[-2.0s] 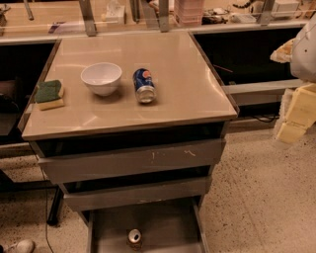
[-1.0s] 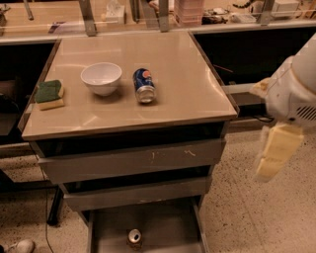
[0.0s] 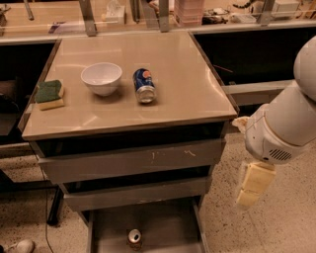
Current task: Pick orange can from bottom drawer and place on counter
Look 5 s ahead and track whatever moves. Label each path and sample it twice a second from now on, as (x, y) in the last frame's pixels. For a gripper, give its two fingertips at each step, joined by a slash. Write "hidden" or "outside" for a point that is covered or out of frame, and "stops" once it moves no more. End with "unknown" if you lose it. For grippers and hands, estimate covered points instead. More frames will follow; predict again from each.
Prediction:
robot gripper: (233, 123)/(240, 207) (213, 148)/(219, 224) (193, 173)/(198, 241) (177, 194)/(181, 251) (170, 207)/(174, 251) (163, 220)/(167, 251) (159, 224)/(164, 251) (158, 216)/(157, 251) (157, 216)/(154, 251) (155, 219)/(151, 251) (151, 221)/(146, 251)

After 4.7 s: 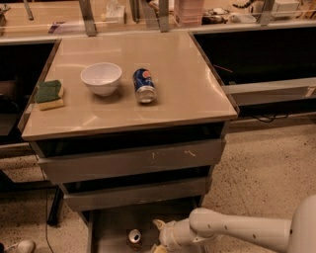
orange can: (135, 240) (135, 240) (135, 240) (135, 240) (135, 240) (135, 240) (135, 240) (135, 240) (134, 240) (135, 239) (142, 239)
robot gripper: (153, 221)/(149, 251) (150, 222)/(145, 251) (147, 223)/(141, 251) (145, 223)/(139, 251) (143, 222)/(136, 251) (140, 220)/(131, 251) (137, 220)/(125, 251) (133, 223)/(123, 250) (130, 226)/(123, 245) (129, 227)/(124, 240) (136, 225)/(131, 238)

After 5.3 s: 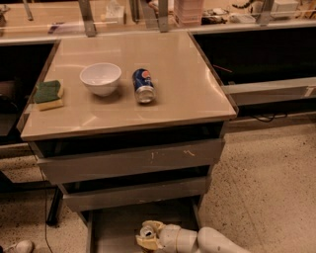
orange can: (148, 239) (154, 237) (157, 236) (157, 223) (159, 206) (162, 199) (168, 187) (176, 174) (179, 168) (183, 159) (191, 143)
robot gripper: (143, 224)/(136, 237) (149, 221)/(141, 235) (151, 219)/(144, 234) (152, 206)/(144, 219) (155, 188)/(146, 200) (158, 180)/(149, 193) (163, 168)/(154, 181) (171, 154)/(160, 168) (173, 147)/(162, 162) (177, 138)/(165, 153) (185, 121)/(171, 138)

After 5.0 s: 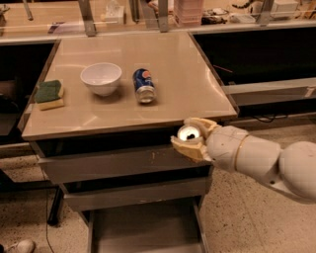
orange can: (191, 143) (191, 133) (192, 117) (203, 88) (206, 66) (199, 63) (186, 71) (183, 77) (184, 78) stops
robot gripper: (185, 121)/(171, 138) (185, 110)/(170, 128) (186, 93)/(171, 113) (198, 63)/(182, 81) (201, 41)/(187, 57) (194, 39)/(181, 53) (182, 49)/(170, 57) (179, 55)/(168, 62) (181, 57)/(170, 64) stops

